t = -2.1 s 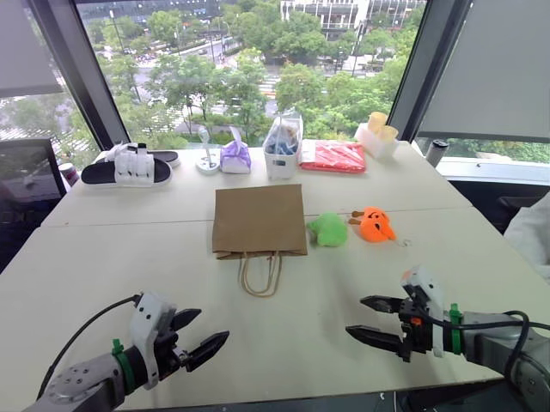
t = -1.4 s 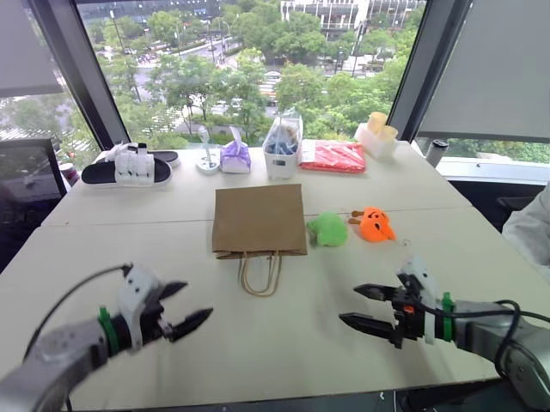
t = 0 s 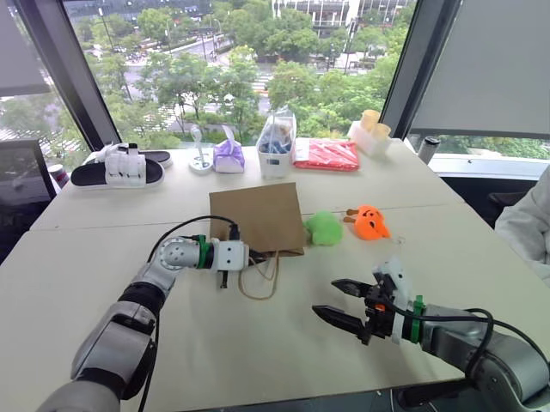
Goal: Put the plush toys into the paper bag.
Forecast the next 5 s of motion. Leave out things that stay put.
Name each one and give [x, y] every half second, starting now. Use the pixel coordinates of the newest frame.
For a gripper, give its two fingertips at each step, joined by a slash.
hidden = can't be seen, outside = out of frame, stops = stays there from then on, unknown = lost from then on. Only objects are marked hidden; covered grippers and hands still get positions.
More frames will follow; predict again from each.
brown paper bag: [256, 221] [256, 225] [260, 233] [236, 243] [229, 245] [226, 245] [225, 245] [225, 245] [227, 245] [232, 246] [233, 248]
green plush toy: [323, 228] [319, 228] [317, 227] [317, 227] [315, 227] [313, 227] [314, 224] [315, 219] [317, 207] [284, 223] [265, 241]
orange plush toy: [369, 223] [363, 221] [357, 220] stops
left gripper: [267, 256]/[267, 258] [261, 221]/[262, 223] [278, 215]/[279, 217] [288, 207]/[289, 209] [275, 202]/[276, 205] [261, 203]/[262, 206] [259, 204]/[260, 207] [259, 206]/[260, 208] [263, 206]/[263, 208] [268, 199]/[268, 202] [271, 203]/[271, 206]
right gripper: [331, 282]/[312, 307] [321, 258]/[304, 274] [276, 247]/[273, 250] [247, 242]/[245, 245] [262, 239]/[260, 243] [287, 229]/[285, 231] [310, 217]/[302, 224] [316, 214]/[309, 222] [319, 207]/[315, 213] [291, 215]/[288, 229] [275, 212]/[269, 244]

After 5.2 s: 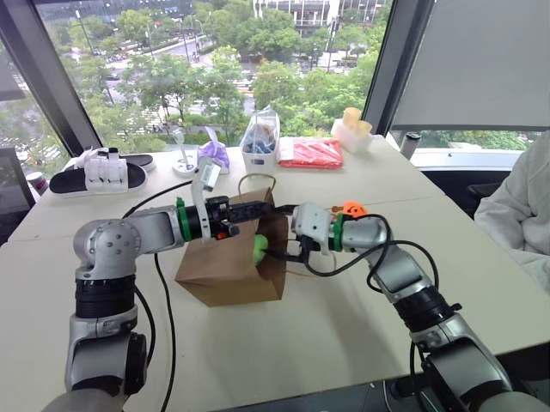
green plush toy: [258, 249] hidden [246, 264] [247, 260] [247, 255] hidden hidden hidden hidden hidden hidden
orange plush toy: [353, 219] [354, 219] [353, 218] [331, 219] [305, 221] [277, 245] [276, 250] stops
right gripper: [268, 210]/[261, 251] [342, 201]/[329, 215] [352, 205]/[340, 216] [334, 210]/[325, 221] [313, 215]/[308, 225] [275, 230]/[271, 260] [330, 181]/[310, 211] [343, 210]/[332, 220] [343, 227]/[339, 229] [343, 223]/[341, 225] [333, 224]/[331, 226]

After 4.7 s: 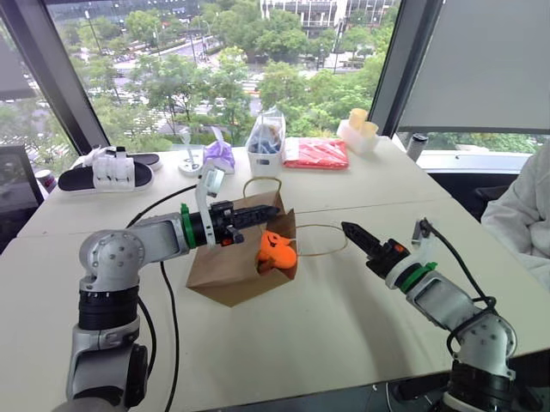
brown paper bag: [242, 249] [242, 249] [247, 245] [290, 230] [273, 235] [266, 239] [262, 238] [259, 237] [260, 237] [263, 237] [271, 235]
orange plush toy: [277, 251] [277, 251] [277, 248] [295, 227] [281, 230] [277, 235] [264, 235] [256, 234] [259, 234] [259, 233] [269, 231]
left gripper: [279, 209]/[279, 212] [279, 209]/[279, 212] [275, 204]/[275, 207] [295, 186]/[295, 189] [284, 182]/[284, 185] [284, 198]/[284, 201] [255, 190]/[257, 192] [219, 201]/[223, 203] [197, 247]/[221, 264] [228, 257]/[255, 273] [239, 255]/[265, 272]
right gripper: [343, 222]/[341, 224] [326, 225]/[325, 227] [335, 210]/[334, 212] [308, 156]/[307, 158] [324, 173]/[323, 174] [317, 183]/[316, 185] [312, 185]/[310, 187] [313, 213]/[309, 215] [291, 247]/[286, 250] [268, 249]/[263, 251] [285, 250]/[280, 252]

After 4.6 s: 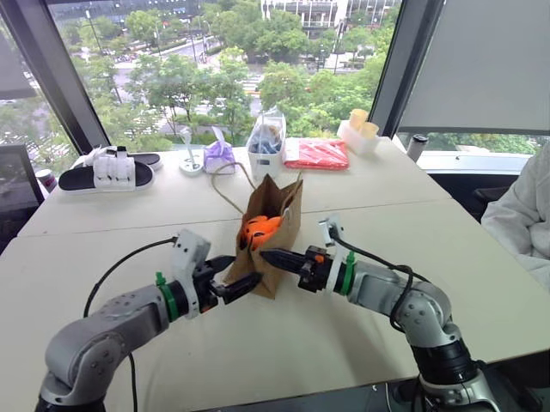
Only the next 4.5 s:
brown paper bag: [266, 237] [272, 235] [276, 234] [276, 236] [279, 237] [293, 240] [309, 236] [321, 230] [323, 232] [318, 227]
orange plush toy: [262, 233] [271, 231] [276, 230] [272, 232] [272, 233] [285, 233] [304, 226] [317, 220] [311, 226] [302, 221]
left gripper: [236, 257]/[262, 275] [239, 254]/[266, 272] [242, 251]/[270, 269] [247, 249]/[275, 267] [251, 255]/[280, 274] [264, 256]/[277, 264] [278, 243]/[279, 246] [284, 226]/[284, 229] [277, 238]/[278, 241] [272, 233]/[272, 236]
right gripper: [265, 251]/[260, 253] [290, 250]/[285, 252] [307, 248]/[301, 250] [287, 246]/[282, 248] [278, 248]/[273, 250] [276, 251]/[271, 254] [294, 253]/[290, 255] [323, 257]/[319, 258] [334, 267]/[330, 268] [334, 266]/[331, 268]

